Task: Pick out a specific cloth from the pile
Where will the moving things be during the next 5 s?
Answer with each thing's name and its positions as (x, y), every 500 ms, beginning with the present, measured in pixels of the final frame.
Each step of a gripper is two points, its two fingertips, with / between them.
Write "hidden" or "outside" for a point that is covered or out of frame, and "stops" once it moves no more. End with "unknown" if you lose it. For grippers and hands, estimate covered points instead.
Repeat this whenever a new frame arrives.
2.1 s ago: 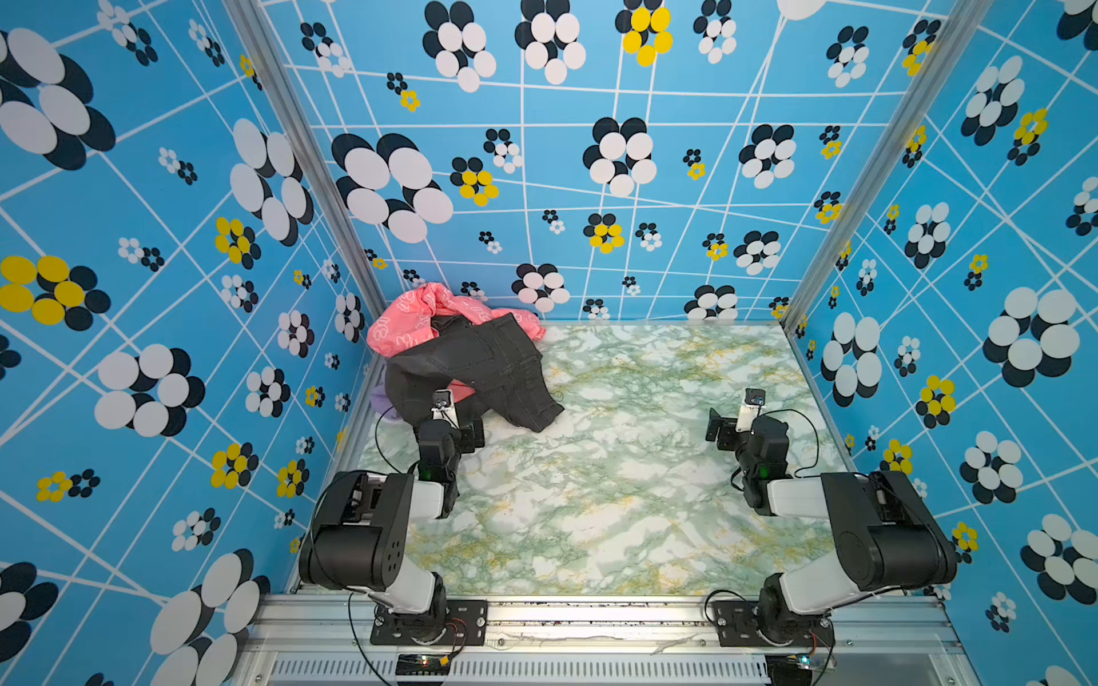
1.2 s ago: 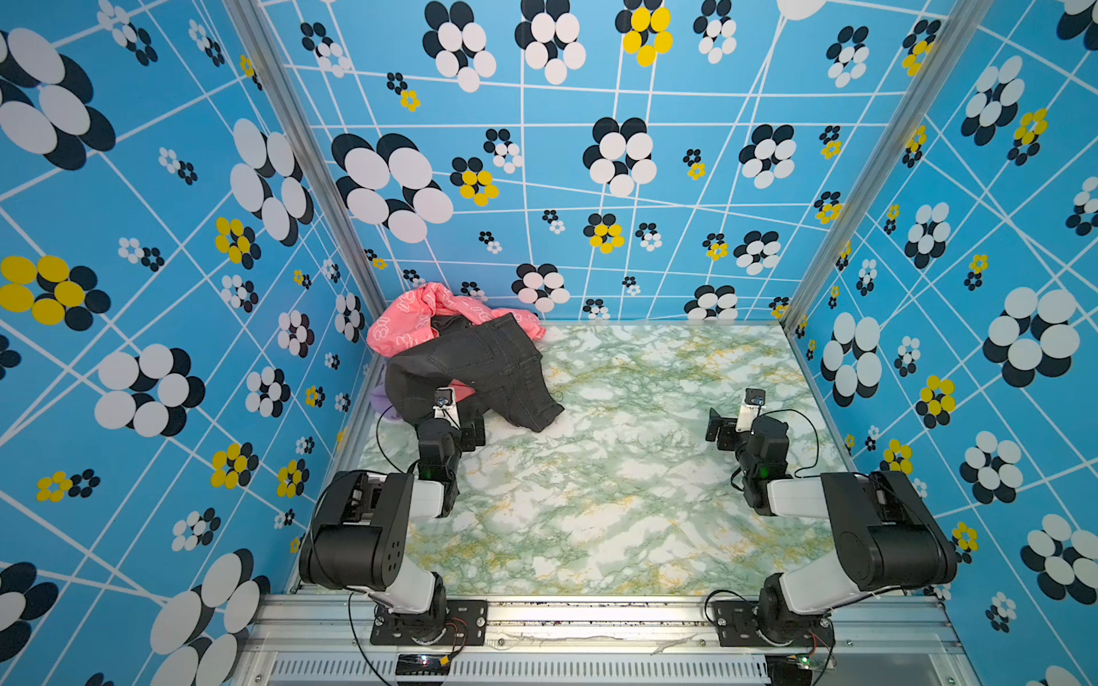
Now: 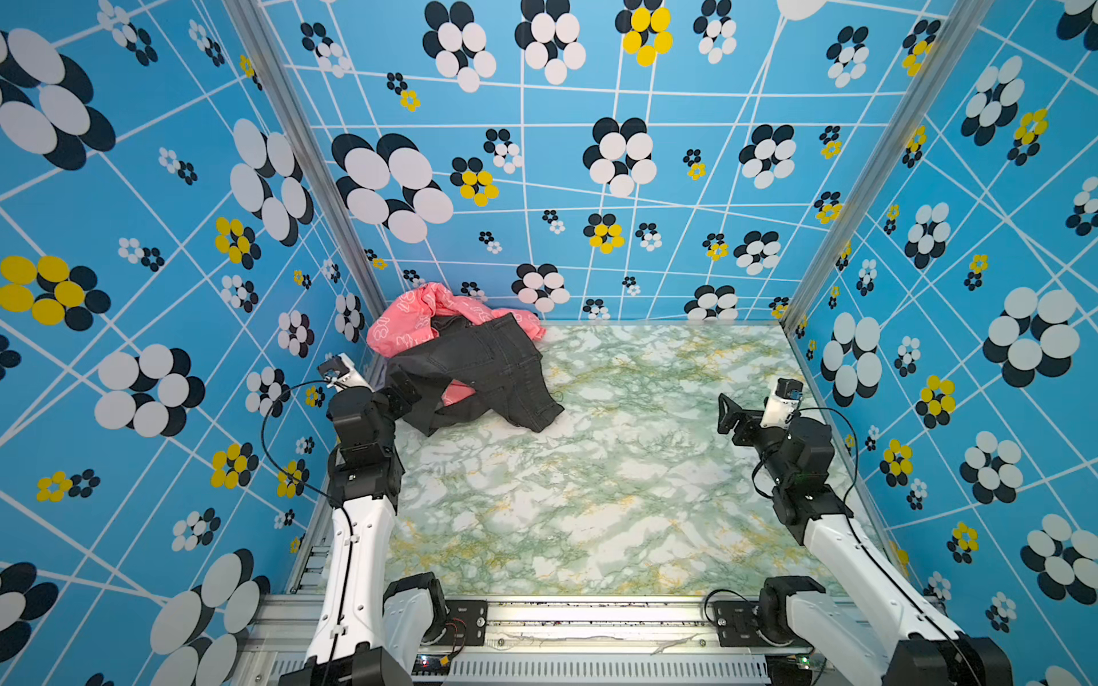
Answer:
purple cloth: hidden hidden (391, 393) (391, 393) (391, 393) (388, 388) (383, 363) (390, 341) (402, 334) (449, 372) (486, 401)
dark grey trousers: (475, 372) (475, 372) (475, 372) (475, 372) (475, 372) (475, 372) (476, 370) (479, 371) (482, 377) (491, 381) (496, 384)
left gripper: (396, 376)/(419, 396) (376, 393)/(393, 411) (377, 400)/(390, 414) (381, 401)/(395, 425) (383, 408)/(395, 417) (379, 394)/(384, 401) (369, 343)/(374, 348) (376, 291)/(387, 302) (397, 252)/(426, 279) (520, 362)/(537, 369) (571, 419)/(588, 417)
right gripper: (721, 396)/(751, 410) (716, 405)/(758, 409) (710, 416)/(754, 418) (710, 415)/(755, 417) (710, 417)/(755, 418) (714, 417)/(758, 418) stops

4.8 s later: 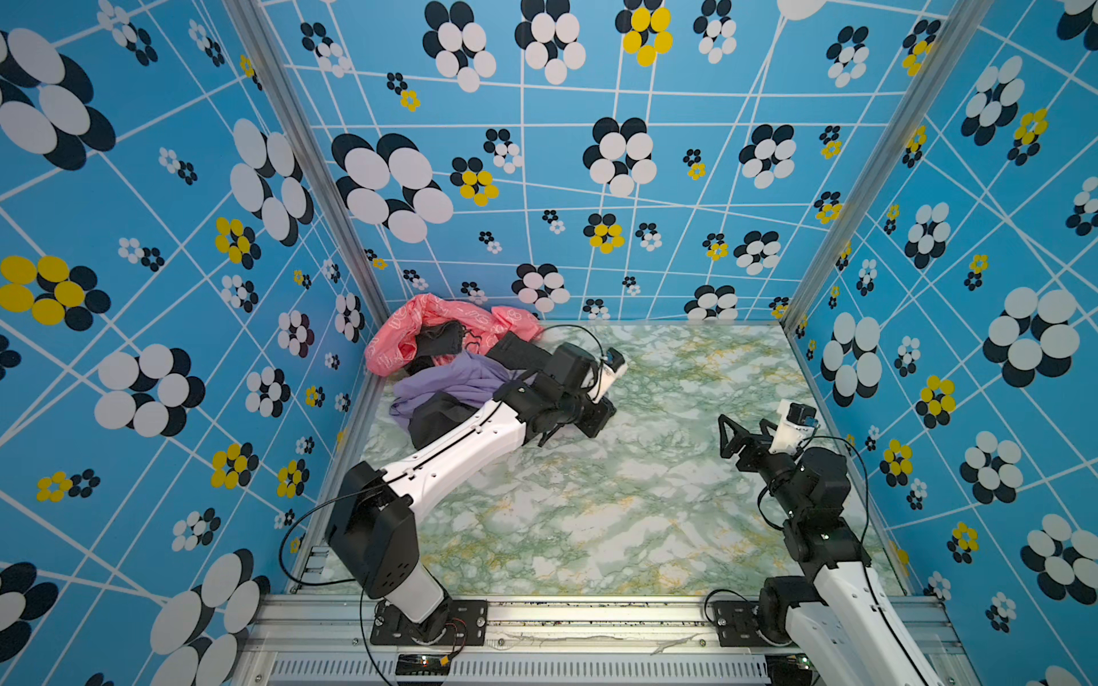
purple cloth: (477, 394) (499, 411) (513, 408) (522, 408) (522, 408) (518, 403) (557, 392) (594, 430) (606, 447) stops
left gripper: (594, 427)/(604, 424) (537, 406)/(564, 408) (456, 365)/(479, 386) (446, 365)/(467, 384) (451, 362)/(460, 370) (454, 339)/(461, 346) (568, 316)/(576, 321) (641, 416)/(659, 407) (572, 429)/(598, 422) (518, 425)/(551, 420) (504, 428)/(539, 424)
right gripper: (721, 415)/(765, 420) (721, 415)/(765, 420) (717, 417)/(762, 422) (717, 418)/(760, 422) (717, 418)/(760, 422) (717, 418)/(760, 422) (720, 414)/(761, 423) (728, 411)/(768, 420) (702, 399)/(740, 402) (621, 416)/(650, 407) (592, 440)/(612, 427)

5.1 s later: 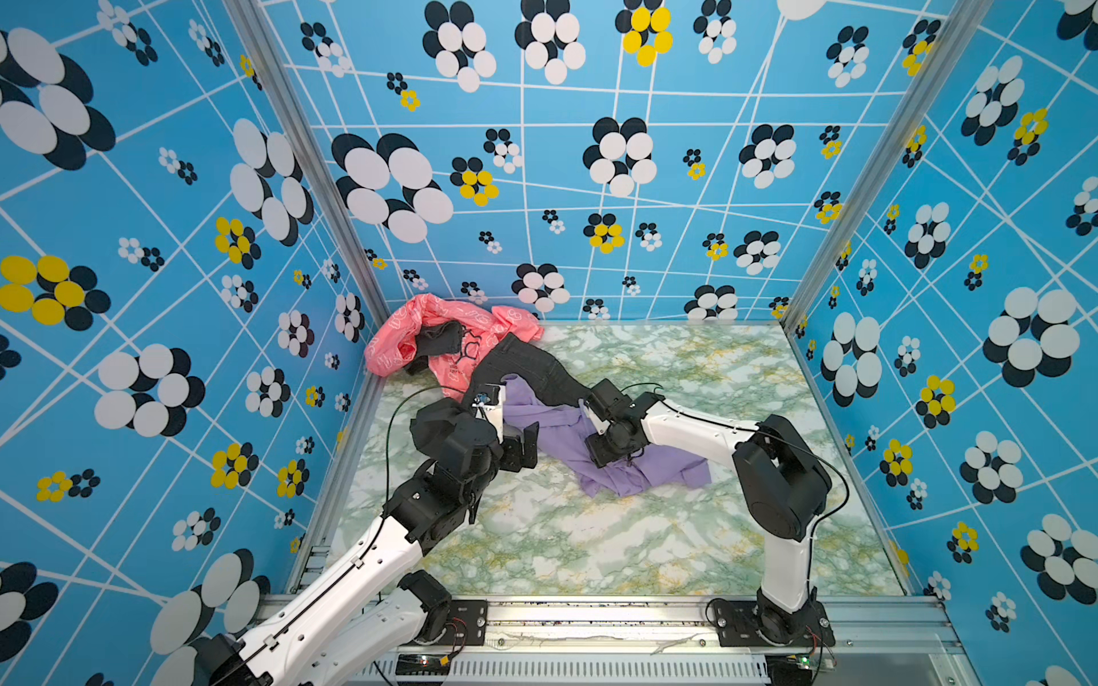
purple cloth: (606, 448) (607, 444) (629, 386) (681, 312) (724, 298) (757, 342) (755, 376) stops
left gripper: (503, 429)/(537, 425) (504, 429)/(539, 425) (501, 431)/(536, 428) (497, 433)/(533, 429) (493, 434)/(529, 430) (492, 433)/(528, 430) (490, 432)/(526, 428) (472, 427)/(505, 426) (427, 413)/(456, 421) (430, 418)/(463, 420) (442, 418)/(474, 419)
right gripper: (590, 446)/(609, 432) (599, 434)/(606, 429) (650, 352)/(655, 346) (704, 269)/(711, 262) (744, 239)/(755, 224) (769, 241)/(788, 214) (767, 245)/(790, 217) (759, 301)/(782, 282) (747, 402)/(774, 407) (730, 418)/(759, 423) (716, 410)/(747, 416)

